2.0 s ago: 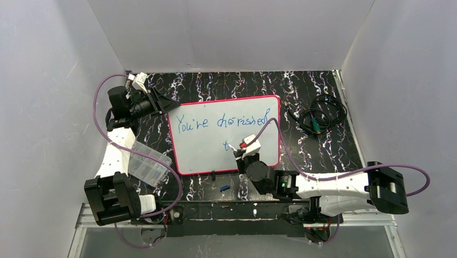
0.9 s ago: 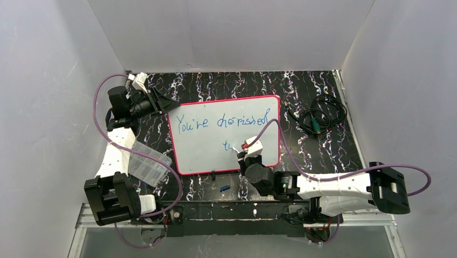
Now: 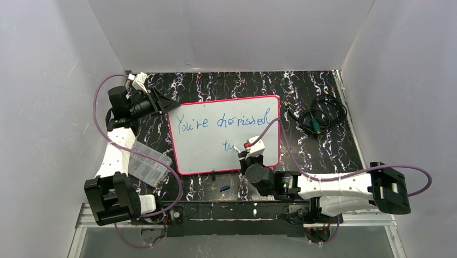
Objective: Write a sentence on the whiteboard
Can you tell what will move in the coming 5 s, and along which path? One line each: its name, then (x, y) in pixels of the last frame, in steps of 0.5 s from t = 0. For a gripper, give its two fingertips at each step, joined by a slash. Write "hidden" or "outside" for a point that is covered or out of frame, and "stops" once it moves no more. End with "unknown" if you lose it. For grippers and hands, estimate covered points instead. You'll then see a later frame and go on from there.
robot's right gripper: (240, 152)/(242, 152) (242, 154)/(243, 153) (244, 148)/(246, 147) (243, 143)/(245, 142) (243, 148)/(244, 148) (243, 153)/(245, 153) (245, 148)/(247, 147) (245, 149)/(247, 149) (248, 151)/(249, 150) (249, 149)/(251, 148) (243, 156)/(245, 155)

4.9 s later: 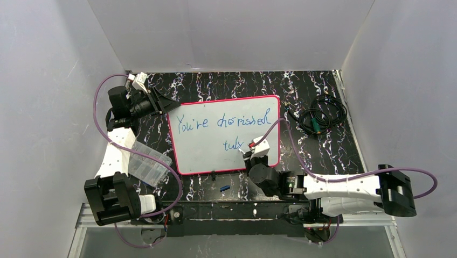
white marker pen: (246, 155) (238, 163) (245, 155) (249, 154) (249, 154) (247, 149) (245, 143) (248, 148) (253, 158) (259, 160) (260, 163)
robot's left gripper: (176, 104)/(180, 103) (176, 104)/(180, 103) (176, 104)/(180, 103) (176, 104)/(180, 103) (176, 104)/(180, 103) (173, 107)/(182, 105) (156, 99)/(176, 98) (177, 123)/(196, 130) (205, 166)/(218, 176) (220, 188)/(228, 200) (221, 188)/(227, 196)
robot's right gripper: (244, 154)/(246, 154) (234, 163)/(235, 162) (244, 154)/(246, 153) (248, 154)/(250, 153) (249, 153)/(250, 152) (248, 149)/(250, 148) (243, 139)/(244, 138) (246, 147)/(247, 146) (253, 157)/(254, 156) (259, 159)/(260, 158) (260, 161)/(262, 160)

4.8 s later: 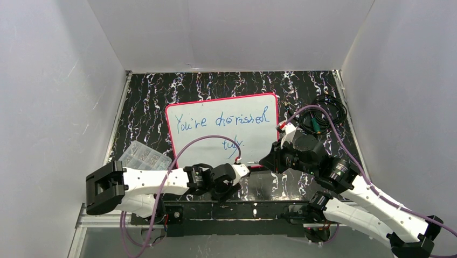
white marker pen: (260, 162) (261, 164) (256, 173) (249, 181) (247, 184) stops
blue marker cap: hidden hidden (224, 190) (228, 193) (229, 194) (229, 196) (230, 196) (230, 197) (230, 196) (232, 194) (233, 192)
robot's left gripper: (223, 187)/(229, 196) (224, 189)/(227, 192) (221, 191)/(222, 192) (226, 195)/(226, 196) (226, 196)/(227, 197) (227, 197)/(227, 198) (227, 198)/(227, 199) (227, 198)/(228, 199) (228, 198)/(228, 199) (231, 194)/(231, 195) (232, 191)/(232, 192)
robot's right gripper: (260, 161)/(261, 160) (261, 162)/(262, 161) (257, 172)/(258, 171) (248, 180)/(249, 179) (248, 182)/(248, 182) (248, 183)/(248, 182) (247, 184)/(247, 183) stops

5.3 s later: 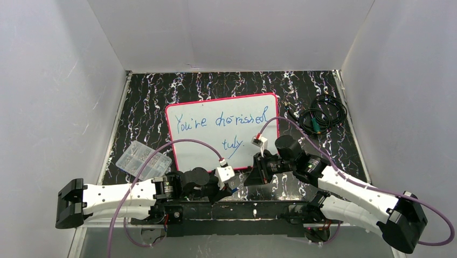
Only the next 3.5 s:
robot's left gripper: (232, 190)/(232, 191) (230, 189)/(231, 191) (232, 188)/(232, 189) (231, 186)/(232, 188) (227, 189)/(228, 191) (223, 173)/(235, 187) (193, 112)/(213, 118) (137, 119)/(161, 114)
robot's right gripper: (243, 184)/(244, 183) (241, 185)/(242, 184) (243, 183)/(244, 182) (255, 168)/(266, 162) (266, 152)/(287, 147) (270, 131)/(292, 128) (296, 109)/(319, 112) (303, 108)/(326, 112)

